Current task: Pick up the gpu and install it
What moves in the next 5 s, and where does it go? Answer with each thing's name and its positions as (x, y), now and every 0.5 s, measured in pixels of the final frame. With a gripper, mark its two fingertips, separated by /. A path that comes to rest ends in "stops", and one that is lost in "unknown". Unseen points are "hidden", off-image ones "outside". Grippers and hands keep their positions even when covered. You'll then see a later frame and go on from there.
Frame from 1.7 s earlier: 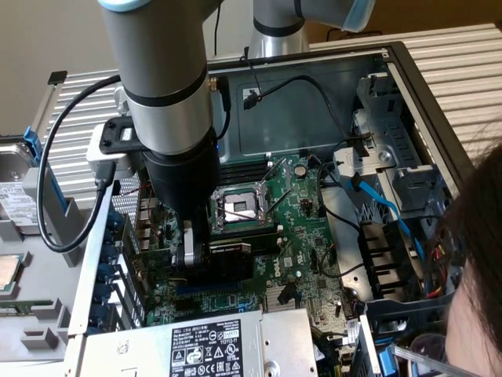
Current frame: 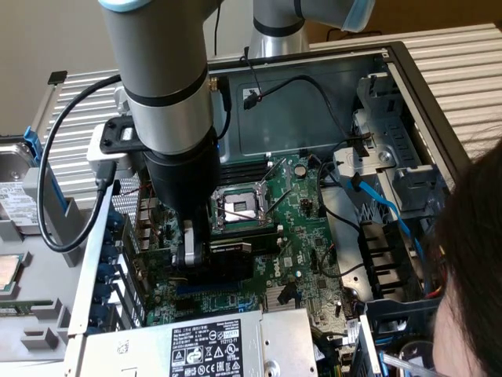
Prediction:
black two-finger gripper: (193, 269)/(193, 260) (193, 268)/(193, 259) (193, 268)/(193, 259) (193, 268)/(193, 259) (192, 268)/(192, 259) (191, 268)/(191, 259) (196, 270)/(196, 261) (199, 271)/(199, 262) (200, 268)/(200, 260) (199, 263)/(199, 255) (197, 258)/(197, 249)

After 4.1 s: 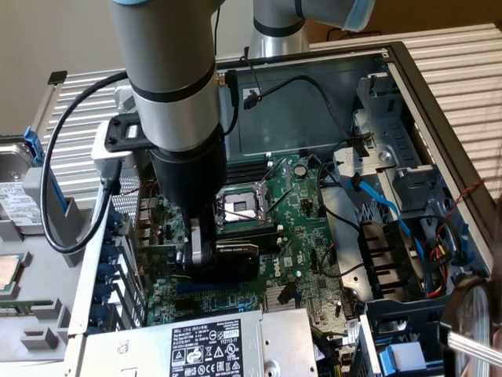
black NVIDIA graphics card: (204, 265) (203, 262) (201, 258) (200, 254) (198, 253) (195, 253) (195, 253) (195, 253) (197, 252) stops
black two-finger gripper: (200, 268)/(200, 259) (198, 262)/(198, 254) (197, 256)/(197, 248) (195, 251)/(195, 242) (194, 251)/(194, 242) (190, 251)/(190, 242) (189, 251)/(189, 242) (189, 251)/(189, 242) (192, 250)/(192, 241) stops

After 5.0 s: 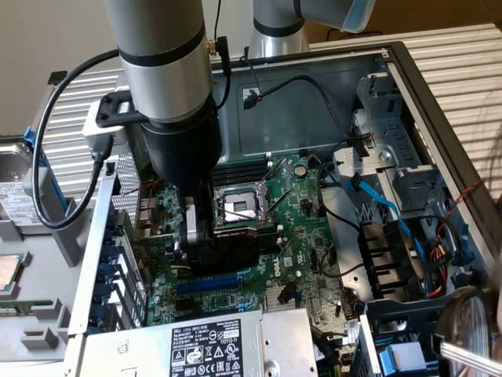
black NVIDIA graphics card: (200, 251) (199, 254) (198, 256) (197, 258) stops
black two-finger gripper: (195, 250)/(195, 241) (194, 252)/(194, 244) (192, 255)/(192, 246) (191, 257)/(191, 249) stops

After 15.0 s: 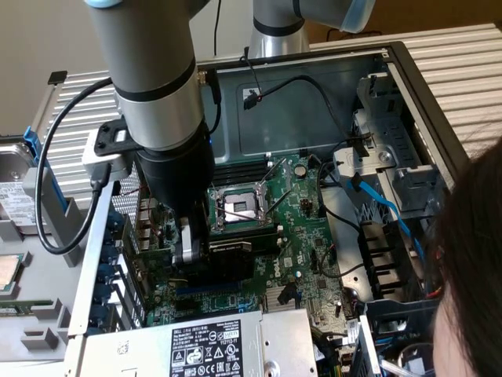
black NVIDIA graphics card: (197, 265) (197, 265) (198, 265) (198, 265) (198, 265) (200, 267) (199, 261) (198, 254) stops
black two-finger gripper: (191, 266)/(191, 258) (191, 266)/(191, 258) (191, 266)/(191, 258) (191, 266)/(191, 258) (192, 267)/(192, 258) (193, 269)/(193, 260) (192, 263)/(192, 254) (191, 255)/(191, 247) stops

